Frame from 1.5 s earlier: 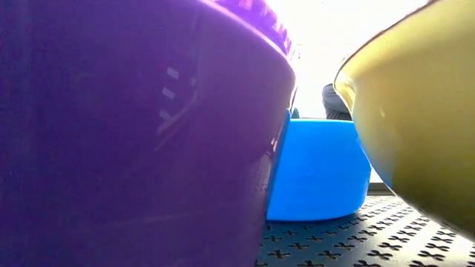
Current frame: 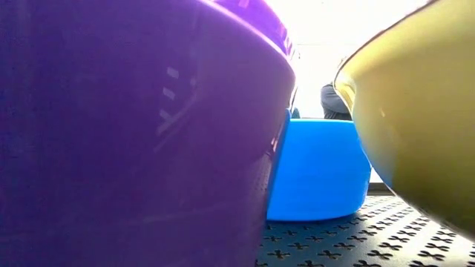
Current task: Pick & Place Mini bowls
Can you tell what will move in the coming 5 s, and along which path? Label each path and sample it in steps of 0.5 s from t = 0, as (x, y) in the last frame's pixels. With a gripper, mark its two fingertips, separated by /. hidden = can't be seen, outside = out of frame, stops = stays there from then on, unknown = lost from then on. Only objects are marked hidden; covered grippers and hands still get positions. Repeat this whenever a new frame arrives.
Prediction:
light blue plastic bowl: hidden hidden hidden hidden hidden hidden (336, 63) (303, 53) (282, 35) (275, 30) (289, 67)
black robot gripper: outside outside outside outside outside (375, 54)/(384, 52) (323, 51)/(331, 46) (295, 37)/(298, 31) (288, 24)/(282, 19) outside (305, 40)/(294, 34)

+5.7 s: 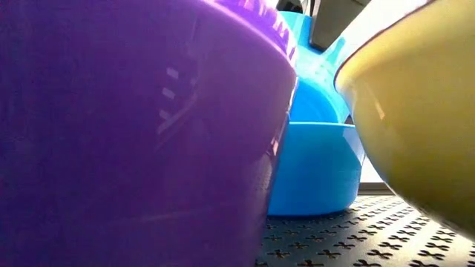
light blue plastic bowl: (300, 80) (304, 130) (301, 152) stops
black robot gripper: (319, 50)/(302, 42) (308, 51)/(280, 41) (294, 13)/(260, 8) outside outside outside outside outside outside outside outside

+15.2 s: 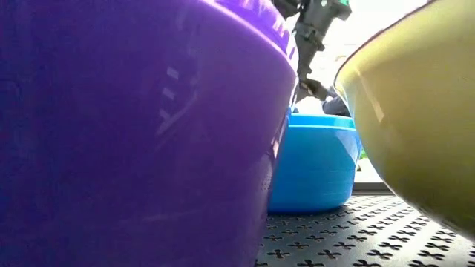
pale yellow bowl: hidden hidden hidden hidden hidden hidden hidden hidden hidden (292, 24) (336, 15)
black robot gripper: (286, 122)/(263, 115) (291, 139)/(269, 132) (288, 148)/(266, 141) (282, 148)/(261, 139) (284, 152)/(263, 143) (286, 156)/(276, 151) (280, 151)/(272, 147) (270, 133)/(264, 130) (269, 64)/(263, 60) (278, 26)/(271, 22) outside

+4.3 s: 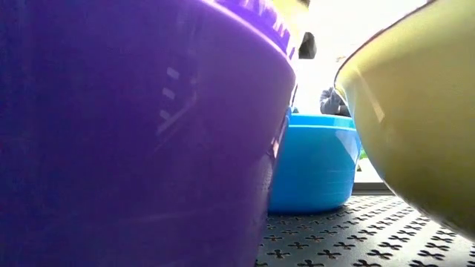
pale yellow bowl: (275, 28) (319, 19) (362, 10) (390, 4) (387, 2) hidden hidden hidden (403, 2) (400, 15) (414, 33)
black robot gripper: (278, 26)/(271, 22) outside outside outside outside outside outside outside outside (399, 5)/(387, 1) (407, 15)/(396, 9)

